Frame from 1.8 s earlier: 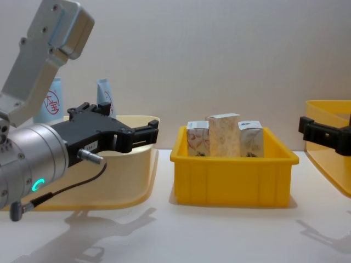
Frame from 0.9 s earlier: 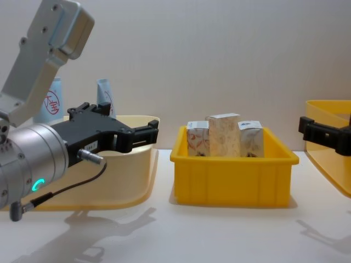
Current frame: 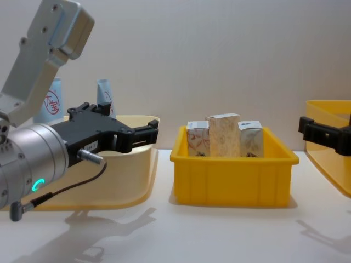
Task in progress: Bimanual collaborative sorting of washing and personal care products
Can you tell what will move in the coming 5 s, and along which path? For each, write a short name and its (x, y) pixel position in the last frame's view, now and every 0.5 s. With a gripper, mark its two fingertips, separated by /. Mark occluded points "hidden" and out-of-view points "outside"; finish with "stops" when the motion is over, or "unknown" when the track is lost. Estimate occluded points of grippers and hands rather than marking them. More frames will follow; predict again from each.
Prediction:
blue and white cleanser tube: (109, 131) (109, 131) (109, 131) (109, 131) (109, 131) (107, 131) (106, 130) (105, 125) (111, 104) (120, 73) (146, 59)
left gripper: (106, 108)/(154, 130) (94, 111)/(142, 128) (82, 114)/(130, 126) (78, 119)/(124, 125) (82, 119)/(126, 121) (89, 118)/(123, 119) (97, 117)/(119, 118) (104, 112)/(117, 112) (109, 88)/(121, 88) (118, 55)/(130, 54) (144, 40)/(158, 37)

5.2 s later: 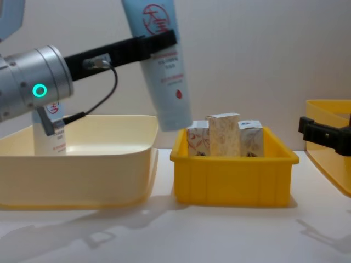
blue and white cleanser tube: (161, 59) (186, 66) (201, 70) (205, 72) (207, 72) (207, 72) (207, 73) (206, 74) (205, 75) (205, 76) (211, 74)
left gripper: (160, 40)/(173, 37) (187, 46)/(201, 44) (204, 49)/(218, 47) (208, 50)/(222, 48) (210, 50)/(224, 48) (210, 50)/(224, 49) (210, 50)/(224, 49) (210, 50)/(224, 49) (210, 50)/(225, 49) (206, 50)/(230, 48) (199, 48)/(237, 49)
right gripper: (303, 125)/(350, 120) (303, 125)/(350, 120) (300, 123)/(348, 118) (283, 109)/(331, 103) (251, 89)/(296, 85) (218, 98)/(260, 91) (196, 105)/(231, 97) (182, 109)/(207, 104) (173, 112)/(191, 107) (172, 111)/(189, 106) (181, 109)/(196, 105)

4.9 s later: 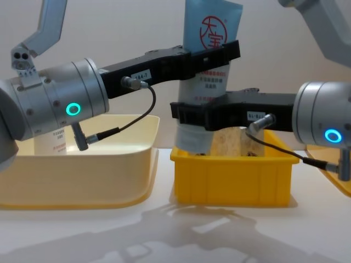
blue and white cleanser tube: (205, 76) (239, 67) (305, 48) (348, 33) hidden hidden hidden hidden hidden hidden hidden
right gripper: (173, 110)/(188, 106) (211, 104)/(227, 100) (276, 85)/(292, 83) (338, 42)/(350, 42) outside outside outside outside outside outside outside

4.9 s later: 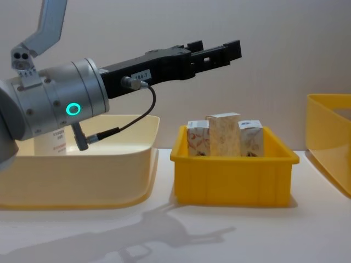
left gripper: (199, 48)/(238, 49) (198, 48)/(237, 50) (197, 49)/(237, 50) (177, 69)/(219, 75) (157, 88)/(200, 100) (134, 104)/(179, 121) (109, 108)/(157, 130) (106, 108)/(154, 130) stops
right gripper: outside outside outside outside outside (306, 121)/(350, 116) (302, 125)/(350, 120) (295, 122)/(345, 115) (276, 123)/(324, 116) (257, 125)/(303, 117) (240, 128)/(285, 119)

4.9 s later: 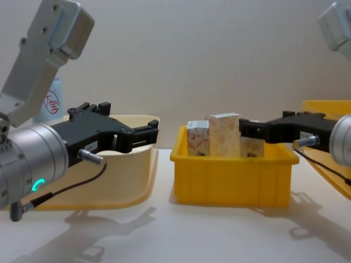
white patterned box with blue logo: (251, 152) (251, 152) (251, 152) (253, 152) (255, 149) (258, 132) (275, 88) (311, 50) (346, 39) hidden hidden
right gripper: (242, 127)/(286, 118) (235, 133)/(279, 124) (228, 139)/(271, 130) (233, 139)/(267, 131) (240, 135)/(265, 129) (248, 117)/(267, 113) (266, 72)/(286, 70) (306, 31)/(320, 31) (347, 18)/(350, 18) outside outside

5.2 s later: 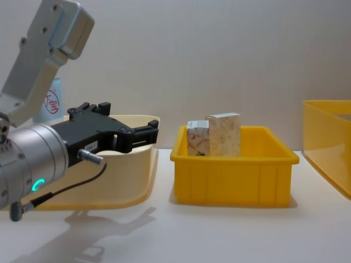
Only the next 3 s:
right gripper: outside outside (348, 103)/(350, 103) (343, 84)/(350, 85) (339, 67)/(350, 69) (331, 74)/(350, 75) (316, 100)/(350, 99)

